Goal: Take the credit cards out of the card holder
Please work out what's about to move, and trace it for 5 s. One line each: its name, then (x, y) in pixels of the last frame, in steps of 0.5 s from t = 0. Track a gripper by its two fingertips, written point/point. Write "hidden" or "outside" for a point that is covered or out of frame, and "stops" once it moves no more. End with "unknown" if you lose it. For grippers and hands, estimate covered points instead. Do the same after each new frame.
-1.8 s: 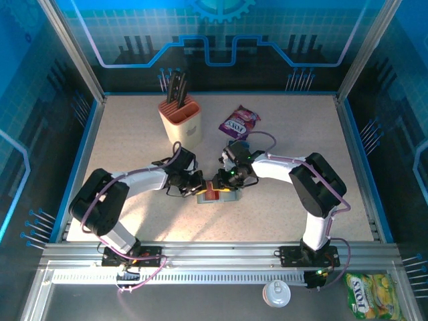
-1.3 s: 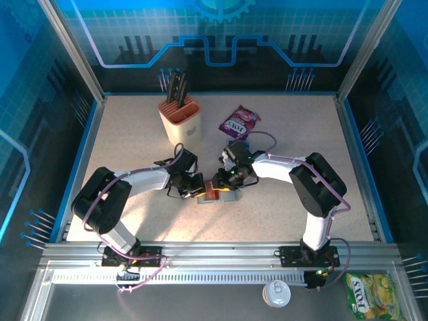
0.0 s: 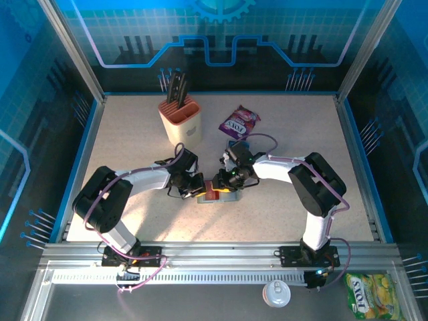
red credit card: (212, 191) (212, 190) (213, 190) (213, 190) (213, 190) (213, 189) (214, 188) (222, 184) (230, 170) (239, 162) (241, 152)
robot's right gripper: (214, 189)/(219, 190) (213, 189)/(219, 190) (214, 189)/(219, 190) (216, 189)/(221, 190) (216, 190)/(221, 191) (216, 189)/(220, 190) (218, 188)/(220, 189) (227, 183)/(227, 183) (234, 170)/(234, 170) (244, 162)/(244, 162) (241, 150)/(241, 150)

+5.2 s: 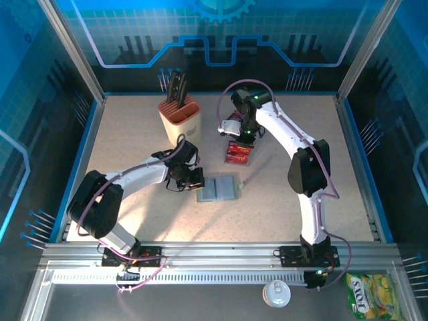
robot's left gripper: (201, 186)/(202, 186) (199, 185)/(200, 184) (199, 185)/(200, 184) (198, 188)/(199, 188) (197, 192)/(197, 192) stops
robot's right gripper: (241, 146)/(241, 146) (241, 143)/(242, 143) (240, 148)/(241, 146) (239, 150)/(240, 148) (226, 160)/(227, 159) (213, 171)/(214, 171) (207, 182)/(210, 183) (207, 188)/(211, 189) stops

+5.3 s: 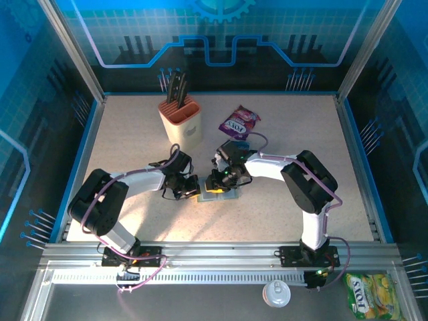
robot's left gripper: (198, 194)/(198, 194) (198, 194)/(198, 194) (196, 193)/(196, 193) (197, 182)/(199, 182) (201, 184)/(206, 182) (204, 186)/(208, 184) (206, 188)/(209, 186) (211, 185)/(215, 183) (224, 185)/(228, 183) (227, 185)/(231, 183) (215, 187)/(219, 185)
robot's right gripper: (207, 190)/(212, 191) (208, 190)/(213, 191) (212, 190)/(217, 191) (211, 190)/(216, 191) (212, 189)/(216, 191) (212, 189)/(216, 191) (213, 188)/(218, 190) (220, 176)/(225, 178) (229, 178)/(234, 180) (233, 178)/(238, 180) (222, 179)/(226, 180)

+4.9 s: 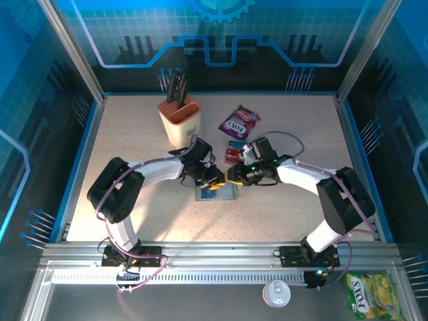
robot's left gripper: (220, 186)/(224, 184) (205, 191)/(208, 189) (201, 189)/(203, 188) (202, 188)/(202, 188) (201, 187)/(201, 187) (201, 188)/(201, 188) (201, 189)/(201, 188) (201, 189)/(201, 188) (201, 189)/(201, 188) (200, 189)/(201, 189) (204, 191)/(204, 191)
robot's right gripper: (227, 179)/(231, 181) (211, 180)/(215, 181) (210, 182)/(215, 184) (210, 184)/(215, 186) (211, 186)/(216, 187) (210, 185)/(215, 187) (211, 187)/(216, 189) (208, 188)/(212, 190) (209, 189)/(214, 190) stops

